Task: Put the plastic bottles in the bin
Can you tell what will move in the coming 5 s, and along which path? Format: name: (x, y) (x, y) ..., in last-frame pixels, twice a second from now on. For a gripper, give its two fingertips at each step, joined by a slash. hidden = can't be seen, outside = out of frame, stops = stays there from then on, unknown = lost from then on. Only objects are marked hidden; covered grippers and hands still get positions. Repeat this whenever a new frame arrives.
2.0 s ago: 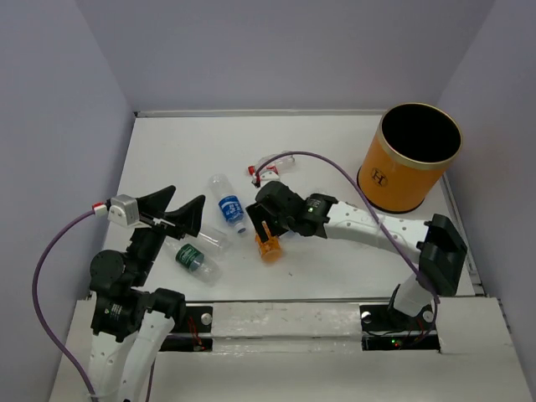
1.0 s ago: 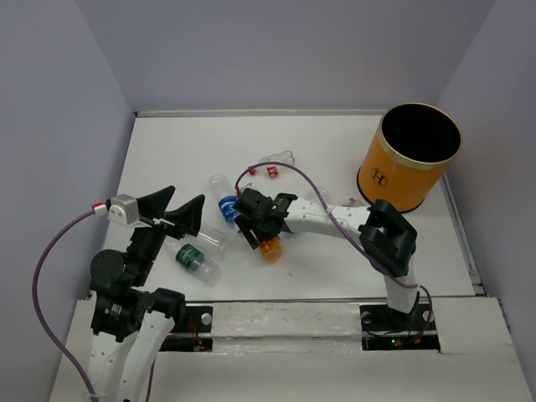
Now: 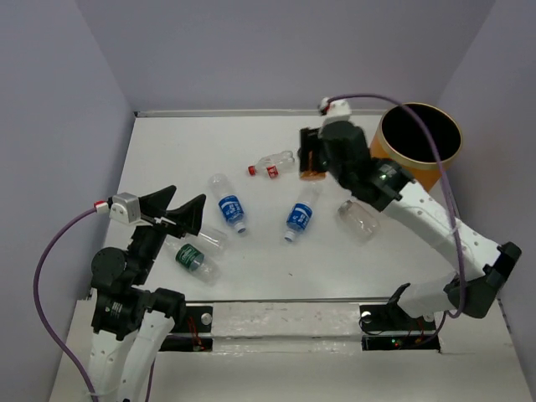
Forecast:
small orange bottle: (312, 163) (421, 113) hidden hidden hidden hidden hidden hidden hidden hidden hidden
blue-label water bottle: (301, 210) (301, 210) (301, 210) (301, 210) (302, 210) (308, 199) (355, 147) (441, 100) hidden hidden hidden
clear plastic jar: (358, 219) (366, 214) (360, 219) (352, 223) (355, 221) (360, 219) (359, 219) (357, 221) (361, 218) (362, 213) (356, 196)
left gripper: (175, 186)/(205, 195) (178, 187)/(207, 196) (181, 187)/(209, 196) (183, 186)/(212, 196) (183, 186)/(212, 197) (184, 186)/(213, 197) stops
right gripper: (303, 171)/(322, 171) (416, 105)/(444, 113) (355, 129)/(385, 139) (296, 204)/(322, 208) (289, 213)/(317, 216) (296, 201)/(318, 206) (340, 150)/(367, 160) (414, 99)/(452, 118) (364, 150)/(394, 158) (327, 191)/(350, 188) (327, 183)/(350, 180)

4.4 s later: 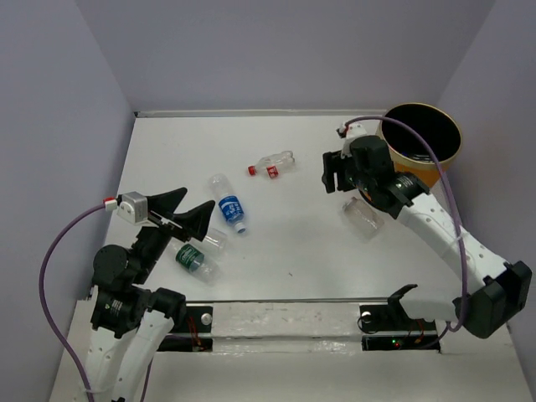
clear plastic jar: (363, 217) (357, 200) (352, 183) (347, 166) hidden hidden hidden hidden hidden hidden hidden
blue-label water bottle: (229, 203) (229, 203) (229, 203) (229, 203) (229, 203) (229, 203) (229, 203) (230, 198) (236, 188) (392, 113) hidden
left gripper: (186, 188)/(214, 201) (186, 188)/(215, 200) (186, 187)/(215, 200) (187, 187)/(215, 199) (186, 187)/(215, 199) (186, 188)/(214, 199) (156, 189)/(186, 185) (153, 190)/(184, 185) (151, 191)/(182, 184) (158, 190)/(188, 188) (163, 190)/(193, 190)
right gripper: (327, 193)/(350, 190) (327, 184)/(350, 182) (327, 176)/(350, 174) (327, 167)/(350, 166) (388, 116)/(437, 129) (359, 122)/(393, 133) (239, 201)/(260, 193) (229, 200)/(249, 191) (225, 193)/(245, 184) (373, 118)/(396, 128) (409, 109)/(439, 122)

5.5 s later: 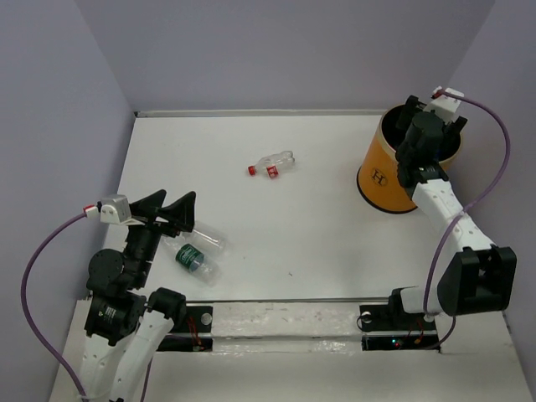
small red-capped bottle: (273, 164) (273, 164) (273, 164) (272, 163) (273, 163) (292, 144) (378, 118) hidden hidden (407, 146) (407, 146)
left gripper: (164, 190)/(195, 192) (164, 188)/(195, 189) (166, 188)/(197, 189) (171, 188)/(201, 190) (173, 188)/(203, 191) (173, 188)/(203, 192) (171, 189)/(201, 194) (173, 189)/(202, 196) (172, 189)/(201, 194) (159, 189)/(190, 188) (143, 191)/(174, 184)
right gripper: (398, 125)/(445, 144) (329, 141)/(355, 152) (282, 151)/(301, 167) (270, 154)/(285, 171) (272, 154)/(285, 169) (291, 132)/(307, 147) (373, 105)/(396, 120) (409, 105)/(444, 120) (390, 111)/(433, 124) (285, 175)/(312, 172) (215, 220)/(231, 208)

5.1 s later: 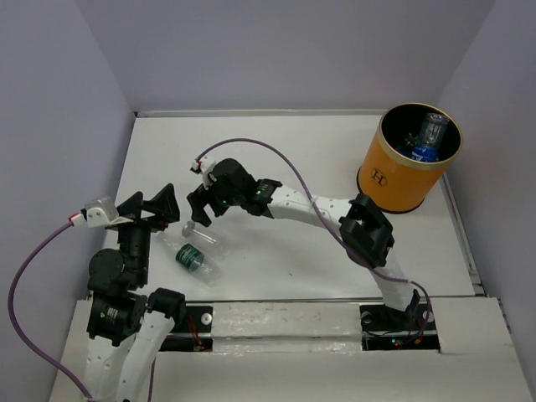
clear silver-capped bottle: (206, 237) (205, 237) (214, 228) (226, 223) (356, 108) (417, 104) (412, 120) (411, 130) stops
green-label water bottle: (191, 258) (191, 258) (192, 257) (193, 255) (198, 249) (205, 241) (209, 236) (216, 228) (222, 222) (217, 216) (331, 140)
left gripper: (141, 192)/(172, 183) (142, 192)/(173, 184) (142, 192)/(173, 184) (143, 192)/(174, 185) (145, 193)/(176, 190) (149, 194)/(179, 193) (149, 194)/(179, 193) (142, 194)/(173, 189) (118, 205)/(146, 190) (122, 203)/(151, 190) (133, 200)/(161, 192)
right gripper: (205, 226)/(221, 214) (204, 238)/(221, 224) (207, 239)/(224, 225) (222, 234)/(236, 223) (336, 113)/(360, 118) (396, 105)/(431, 119) (392, 113)/(435, 130) (277, 165)/(301, 161) (216, 214)/(233, 199) (210, 225)/(226, 214) (315, 155)/(336, 156)

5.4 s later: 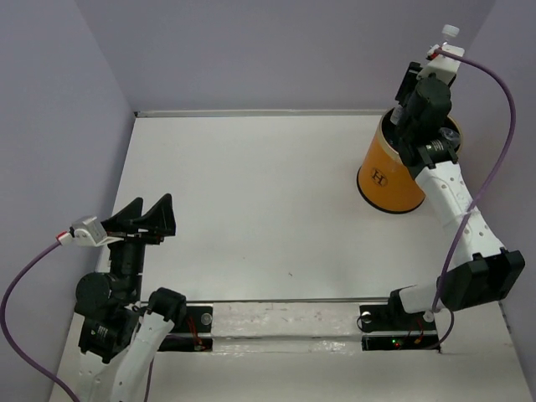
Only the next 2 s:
green-label water bottle: (421, 80) (423, 109) (415, 123) (411, 124) (410, 124)
left gripper: (141, 198)/(169, 193) (143, 198)/(171, 195) (143, 198)/(172, 195) (146, 195)/(175, 192) (152, 190)/(182, 186)
right gripper: (399, 99)/(423, 111) (398, 119)/(436, 135) (393, 126)/(442, 147) (393, 119)/(429, 129) (354, 165)/(367, 157)

